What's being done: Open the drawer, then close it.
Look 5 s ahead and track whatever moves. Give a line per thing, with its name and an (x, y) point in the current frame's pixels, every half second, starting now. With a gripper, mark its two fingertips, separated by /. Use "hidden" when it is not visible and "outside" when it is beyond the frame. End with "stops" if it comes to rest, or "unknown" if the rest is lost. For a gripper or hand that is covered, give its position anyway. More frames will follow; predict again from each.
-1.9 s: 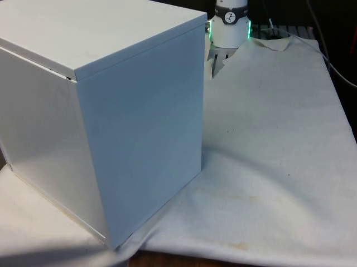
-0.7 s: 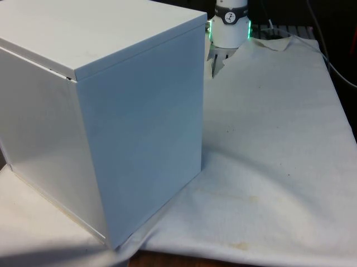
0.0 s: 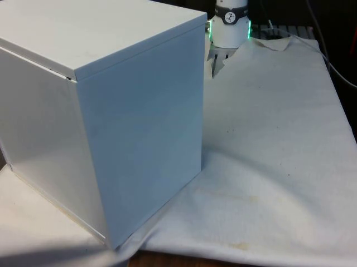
white drawer: hidden hidden hidden hidden hidden hidden (133, 32) (138, 32) (149, 29) (162, 25) (176, 20)

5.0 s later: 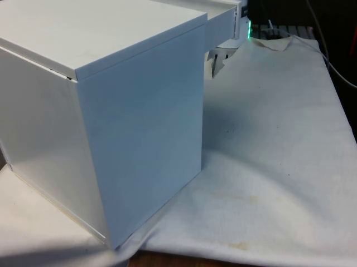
white drawer: (176, 20) (183, 18) (184, 20) (183, 29) (182, 34) stops
robot gripper: outside outside outside outside outside outside outside (212, 28)/(219, 29) (209, 31)/(215, 33) (203, 33)/(210, 35) (197, 32)/(203, 34)

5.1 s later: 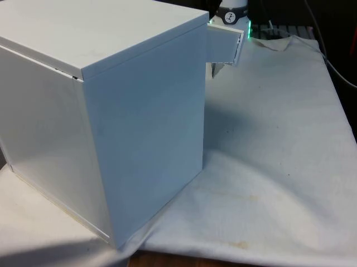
white drawer: (182, 34) (182, 34) (182, 34) (181, 34) (179, 33) (176, 31) (172, 31) (167, 30) (163, 30) (159, 29) (153, 28)
robot gripper: (195, 32)/(202, 34) (190, 31)/(197, 33) (188, 30)/(195, 31) (187, 28)/(194, 30) (185, 26)/(192, 28) (183, 23)/(190, 25) (179, 22)/(186, 23) (175, 20)/(182, 22) (172, 18)/(178, 20) (168, 16)/(175, 18) outside

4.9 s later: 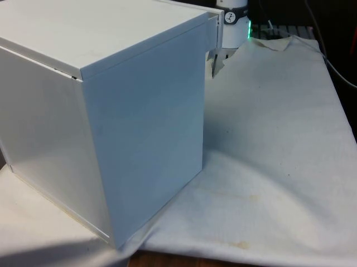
white drawer: (155, 27) (148, 29) (139, 33) hidden hidden hidden hidden hidden hidden hidden hidden

